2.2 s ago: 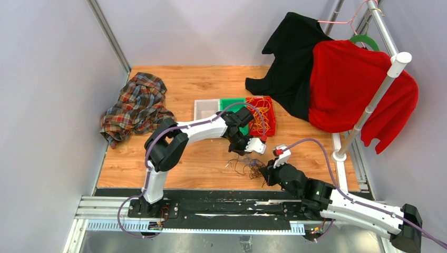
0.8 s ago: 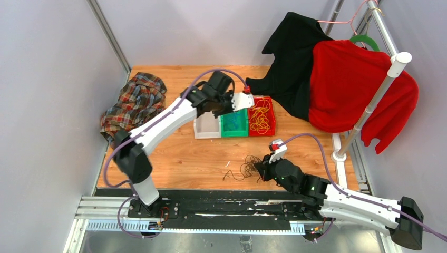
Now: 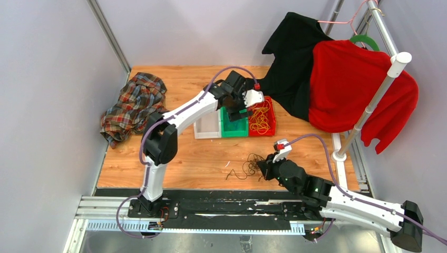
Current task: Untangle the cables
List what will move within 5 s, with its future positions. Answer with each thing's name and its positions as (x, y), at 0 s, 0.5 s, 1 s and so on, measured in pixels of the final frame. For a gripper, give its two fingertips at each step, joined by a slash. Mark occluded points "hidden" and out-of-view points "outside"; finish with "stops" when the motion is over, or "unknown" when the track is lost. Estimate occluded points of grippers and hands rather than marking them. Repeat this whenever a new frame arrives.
thin black cable: (251, 166) (247, 164) (242, 162) (239, 161) (241, 161) (241, 160) (229, 130) (209, 82) (207, 110) (207, 113) (208, 118)
thin black cable: (249, 168) (245, 167) (240, 166) (237, 166) (240, 169) stops
long thin black cable: (244, 169) (240, 169) (236, 168) (233, 168) (235, 170) stops
robot's left gripper: (235, 101)/(239, 118) (237, 127)/(238, 147) (242, 145)/(240, 160) (239, 149)/(239, 153) (238, 146)/(238, 146) (235, 146)/(235, 146) (226, 110)/(226, 110) (186, 61)/(186, 61) (189, 90)/(189, 90) (197, 97)/(197, 97) (207, 108)/(207, 108)
robot's right gripper: (257, 162)/(258, 161) (255, 159)/(255, 159) (245, 157)/(245, 157) (242, 156)/(242, 155) (243, 153)/(255, 148) (236, 144)/(246, 140) (227, 145)/(235, 142) (229, 157)/(235, 154) (237, 153)/(250, 147) (243, 155)/(256, 150) (246, 155)/(258, 150)

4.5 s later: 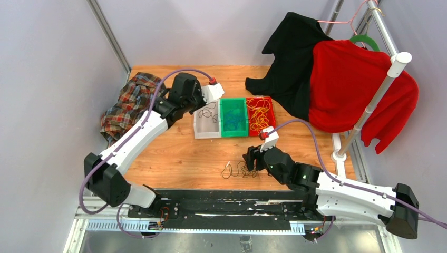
thin black cable: (242, 171) (242, 171) (242, 171) (242, 170) (242, 169) (242, 169) (241, 167) (233, 163) (227, 160) (227, 156) (221, 157)
long thin black cable: (237, 171) (237, 171) (237, 171) (237, 170) (237, 170) (236, 169) (234, 167) (229, 162) (225, 160) (225, 152) (219, 146)
robot's left gripper: (198, 99)/(198, 99) (208, 109)/(208, 109) (204, 111)/(210, 123) (207, 97)/(217, 114) (221, 133)/(226, 150) (238, 153)/(243, 167) (240, 162)/(240, 162) (237, 152)/(237, 152) (236, 152)/(236, 152) (234, 133)/(234, 133) (222, 107)/(222, 107)
robot's right gripper: (244, 155)/(256, 150) (246, 154)/(258, 150) (249, 154)/(262, 150) (249, 161)/(262, 156) (253, 168)/(264, 164) (255, 165)/(265, 162) (256, 163)/(265, 161) (239, 157)/(251, 150) (229, 154)/(237, 149) (232, 155)/(234, 154) (243, 162)/(245, 161)

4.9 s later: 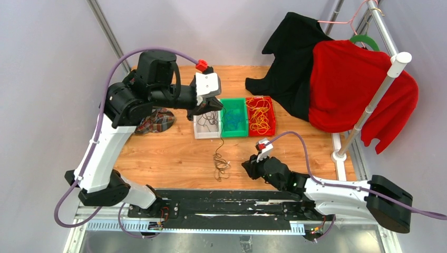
thin black cable: (221, 160) (223, 129) (223, 154) (216, 139) (217, 151) (229, 163) (225, 167) (228, 168) (228, 166) (229, 163) (228, 159)
long thin black cable: (219, 149) (219, 122) (219, 140) (210, 120) (200, 97) (192, 82) (179, 97) (200, 154) (197, 169) (201, 170) (202, 169)
robot's left gripper: (223, 108)/(223, 108) (216, 100)/(216, 100) (219, 103)/(219, 103) (215, 97)/(215, 97) (187, 49)/(187, 49) outside outside (180, 109)/(184, 116) (202, 143)/(204, 163) (224, 147)/(226, 162) (233, 151)/(234, 163)
robot's right gripper: (242, 163)/(244, 162) (239, 156)/(250, 148) (217, 139)/(226, 129) (202, 142)/(204, 140) (211, 158)/(213, 156) (227, 171)/(231, 167) (233, 171)/(234, 169) (238, 164)/(238, 163) (235, 158)/(235, 158) (236, 151)/(237, 151) (232, 145)/(232, 145)

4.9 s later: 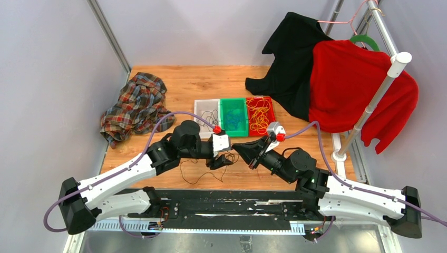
thin black cable: (228, 160) (228, 152) (225, 143) (223, 145) (223, 145) (223, 144) (222, 146) (214, 131) (209, 99) (211, 120) (209, 122)
long thin black cable: (203, 170) (201, 166) (198, 160) stops
robot's left gripper: (233, 150)/(234, 163) (232, 152)/(232, 152) (225, 133)/(225, 133) (227, 135)/(227, 135) (227, 135)/(227, 135) (227, 135)/(227, 135) (228, 134)/(228, 134) (221, 115)/(221, 115) (208, 91)/(208, 91) (213, 111)/(213, 111) (207, 113)/(207, 113)
robot's right gripper: (232, 145)/(232, 145) (230, 150)/(239, 139) (252, 154)/(263, 144) (233, 150)/(245, 142) (225, 137)/(234, 131) (216, 136)/(223, 132) (210, 133)/(217, 131) (216, 145)/(224, 143) (223, 155)/(230, 153) (235, 151)/(243, 149) (243, 151)/(251, 148)

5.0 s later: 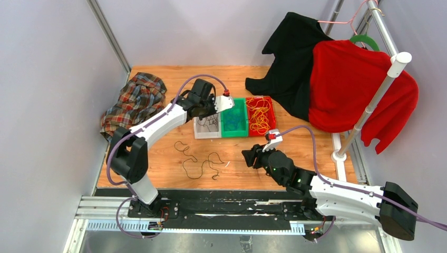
long thin black cable: (198, 161) (198, 161) (198, 161) (198, 161) (197, 162) (206, 139) (217, 115) (217, 93) (216, 84) (218, 91) (214, 100)
robot's left gripper: (208, 110)/(208, 111) (205, 100)/(209, 115) (201, 127)/(203, 147) (210, 154)/(213, 171) (206, 155)/(207, 160) (213, 138)/(213, 138) (221, 88)/(221, 88) (223, 59)/(223, 59) (210, 32)/(210, 32) (216, 45)/(216, 45) (216, 67)/(216, 67)
robot's right gripper: (243, 151)/(251, 149) (244, 151)/(252, 149) (243, 152)/(254, 149) (247, 154)/(258, 150) (248, 157)/(257, 154) (250, 154)/(256, 152) stops

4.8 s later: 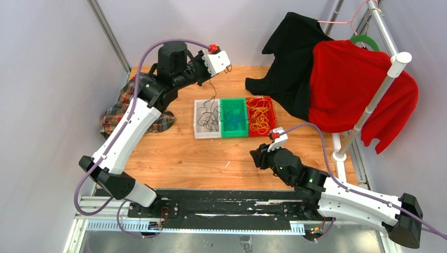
long thin black cable: (214, 97) (212, 107) (209, 116) (206, 120) stops
robot's left gripper: (217, 64)/(217, 64) (214, 73)/(214, 73) (210, 103)/(210, 103) (209, 108)/(209, 108) (207, 106)/(210, 110) (207, 100)/(214, 111) (212, 104)/(213, 105) (208, 107)/(212, 113) (182, 86)/(197, 98) (164, 131)/(181, 136) (158, 122)/(176, 126)
robot's right gripper: (251, 151)/(256, 149) (252, 152)/(257, 150) (252, 153)/(257, 151) (251, 153)/(257, 152) (252, 154)/(258, 152) (253, 153)/(258, 152) (253, 154)/(258, 152) (253, 154)/(258, 152) (252, 151)/(267, 147) (304, 131)/(321, 138) (314, 139)/(330, 146)

